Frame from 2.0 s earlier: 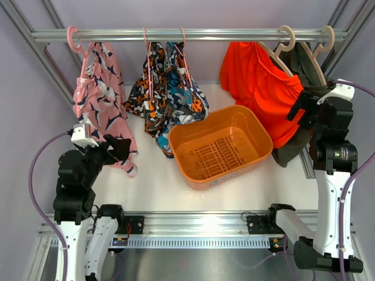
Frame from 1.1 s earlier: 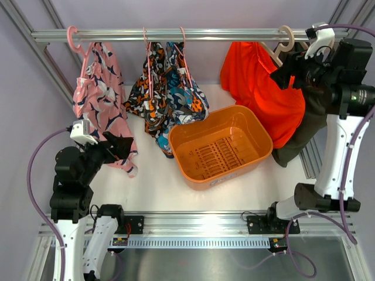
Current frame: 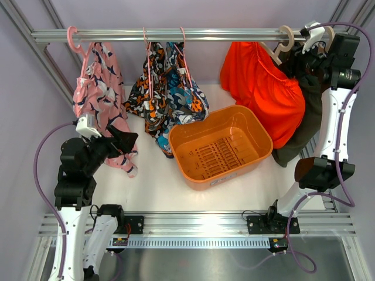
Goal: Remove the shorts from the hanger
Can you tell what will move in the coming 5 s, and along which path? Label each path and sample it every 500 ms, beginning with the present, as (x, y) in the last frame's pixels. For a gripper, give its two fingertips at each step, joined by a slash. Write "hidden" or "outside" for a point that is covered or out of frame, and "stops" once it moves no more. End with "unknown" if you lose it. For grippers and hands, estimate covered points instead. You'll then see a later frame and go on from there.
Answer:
bright orange shorts: (264, 91) (265, 90) (265, 90) (269, 98) (278, 121) (282, 131) (285, 136) (285, 136) (283, 136) (280, 133) (278, 133)
beige plastic hanger: (273, 61) (274, 61) (275, 60) (279, 71) (283, 99) (282, 111) (280, 115) (280, 115) (279, 115) (276, 114) (276, 111)
robot's left gripper: (119, 137)/(136, 133) (121, 138)/(138, 133) (122, 137)/(139, 133) (136, 130)/(149, 126) (180, 118)/(195, 119) (238, 105)/(256, 104) (253, 100)/(268, 98) (256, 101)/(263, 101) (253, 92)/(254, 92) (234, 85)/(235, 85) (243, 86)/(243, 86)
robot's right gripper: (278, 67)/(285, 63) (277, 67)/(278, 67) (278, 66)/(278, 65) (285, 75)/(285, 74) (291, 106)/(291, 106) (289, 117)/(289, 117) (285, 121)/(285, 120) (284, 121)/(285, 120) (285, 121)/(285, 120) (284, 122)/(285, 122) (282, 117)/(283, 117)

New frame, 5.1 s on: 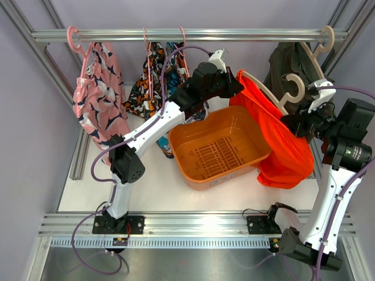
bright orange shorts: (278, 133) (279, 136) (275, 145) (278, 144) (274, 159) (271, 170) stops
beige plastic hanger: (277, 109) (276, 111) (265, 108) (279, 94) (291, 86) (286, 70) (280, 69) (277, 71) (277, 69) stops
robot's left gripper: (241, 86)/(242, 86) (237, 88)/(237, 88) (228, 91)/(228, 91) (242, 105)/(242, 105) (277, 124)/(277, 124) (288, 145)/(289, 145) (273, 145)/(276, 148) (262, 139)/(268, 146) (249, 138)/(257, 147) (239, 135)/(250, 147) (225, 130)/(238, 144)
robot's right gripper: (282, 117)/(283, 117) (282, 118)/(283, 118) (277, 125)/(278, 125) (285, 109)/(286, 109) (293, 90)/(294, 90) (291, 69)/(291, 69) (279, 69)/(280, 69) (279, 70)/(280, 69) (279, 67)/(280, 67) (277, 67)/(280, 67) (273, 74)/(294, 69)

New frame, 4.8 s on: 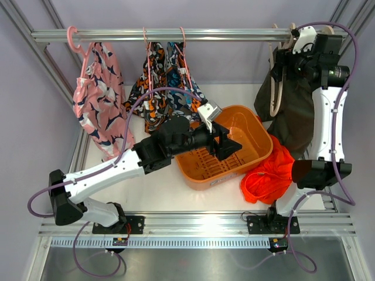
bright orange shorts: (271, 172) (271, 172) (271, 172) (271, 172) (271, 172) (271, 172) (269, 173) (268, 174) (254, 170) (234, 139) (236, 102)
robot's left gripper: (229, 132)/(242, 145) (211, 132)/(225, 147) (177, 140)/(193, 153) (165, 145)/(181, 156) (166, 146)/(182, 157) (166, 146)/(183, 157) (169, 147)/(186, 158) (169, 147)/(186, 158) (171, 144)/(189, 155) stops
robot's right gripper: (270, 73)/(288, 69) (278, 99)/(301, 86) (268, 169)/(273, 149) (271, 189)/(275, 174) (269, 186)/(271, 174) (269, 182)/(271, 170) (269, 177)/(269, 177) (267, 172)/(267, 172) (248, 141)/(248, 141) (263, 57)/(263, 57) (257, 23)/(257, 23)

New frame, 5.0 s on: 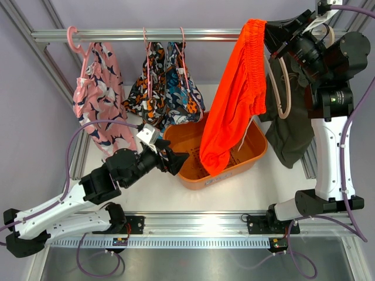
bright orange shorts: (236, 98) (228, 124) (221, 146) stops
olive green shorts: (295, 102) (295, 102) (295, 102) (295, 102) (295, 102) (295, 102) (296, 102) (296, 101) (297, 98) (307, 121) (316, 151)
beige plastic hanger: (312, 62) (312, 62) (312, 62) (312, 62) (312, 62) (312, 62) (312, 62) (314, 61) (317, 60) (322, 85) (321, 117)
robot's left gripper: (171, 142)/(188, 153) (171, 143)/(189, 154) (172, 143)/(190, 155) (172, 145)/(190, 156) (178, 147)/(196, 159) (184, 147)/(201, 160) (186, 146)/(204, 160) (187, 146)/(204, 160) (191, 145)/(208, 159) (189, 144)/(206, 158) (188, 145)/(205, 158)
robot's right gripper: (256, 23)/(256, 23) (233, 96)/(233, 96) (233, 121)/(241, 112) (284, 63)/(300, 56) (317, 67)/(329, 65) (321, 69)/(331, 66) (314, 69)/(323, 68) (313, 71)/(313, 70) (317, 65)/(318, 65) (327, 95)/(328, 95) (320, 141)/(321, 140)

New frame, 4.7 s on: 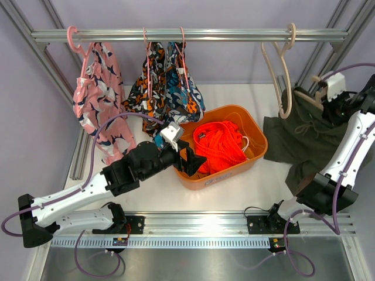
beige plastic hanger: (279, 70) (279, 70) (279, 70) (278, 67) (276, 67) (279, 67) (284, 67) (288, 69) (283, 70) stops
olive green shorts: (314, 142) (319, 160) (320, 169) (295, 143) (275, 134) (271, 137) (270, 140) (264, 137) (259, 136) stops
beige plastic hanger: (325, 107) (317, 127) (307, 138) (287, 117) (272, 115) (264, 119) (259, 123) (248, 121) (242, 120) (241, 118) (246, 107)
robot's left gripper: (189, 144)/(206, 158) (187, 145)/(204, 158) (187, 145)/(203, 158) (187, 145)/(204, 159) (197, 122)/(216, 131) (206, 112)/(225, 111) (223, 114)/(226, 114) (199, 104)/(199, 104) (193, 105)/(194, 105) (198, 109)/(198, 109) (209, 105)/(209, 105)
robot's right gripper: (324, 116)/(325, 115) (320, 154)/(320, 153) (315, 139)/(316, 138) (300, 122)/(301, 121) (276, 116)/(277, 115) (268, 127)/(269, 126) (266, 132)/(267, 131) (264, 132)/(265, 131) (262, 131)/(262, 130) (257, 134)/(258, 133) (262, 117)/(262, 117)

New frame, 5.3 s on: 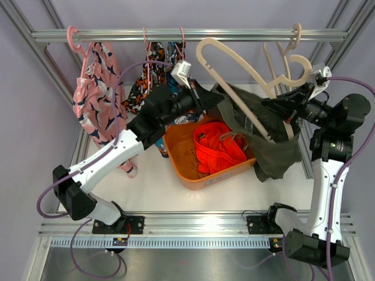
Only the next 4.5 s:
olive green shorts: (261, 131) (251, 146) (255, 150) (256, 153) (253, 150) stops
beige plastic hanger: (254, 89) (275, 65) (311, 56) (336, 68) (328, 94) (318, 110) (321, 81) (317, 74) (315, 70) (313, 70)
robot's left gripper: (223, 97)/(223, 97) (242, 120)/(242, 121) (283, 151)/(283, 152) (278, 157)/(287, 167) (235, 128)/(248, 148) (205, 131)/(220, 150) (195, 132)/(210, 151) (199, 134)/(214, 152) (201, 135)/(217, 150) (198, 136)/(214, 150)
robot's right gripper: (263, 101)/(264, 100) (269, 82)/(270, 82) (306, 56)/(307, 56) (334, 76)/(335, 76) (322, 103)/(324, 104) (315, 108)/(316, 108) (321, 78)/(322, 78) (316, 72)/(317, 72) (314, 69)/(315, 69) (308, 73)/(331, 71)

